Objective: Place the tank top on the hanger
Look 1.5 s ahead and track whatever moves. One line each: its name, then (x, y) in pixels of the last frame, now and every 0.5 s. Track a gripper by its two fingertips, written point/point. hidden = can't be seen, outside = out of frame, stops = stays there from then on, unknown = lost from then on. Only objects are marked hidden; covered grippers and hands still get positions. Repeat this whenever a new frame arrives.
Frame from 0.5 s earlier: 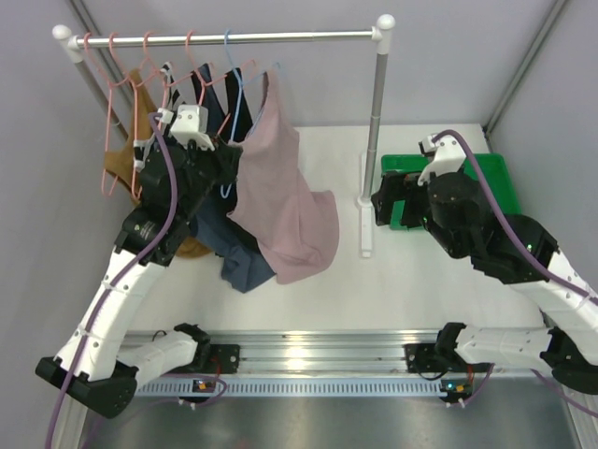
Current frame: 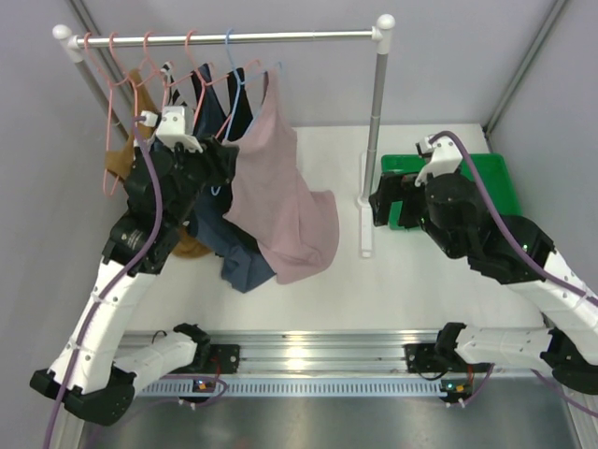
robot's left gripper: (218, 146)/(235, 146) (207, 152)/(227, 156) (262, 235)/(278, 241) (259, 239)/(274, 245)
robot's right gripper: (371, 196)/(414, 190) (370, 201)/(412, 194) (370, 227)/(409, 222) (376, 240)/(413, 237)

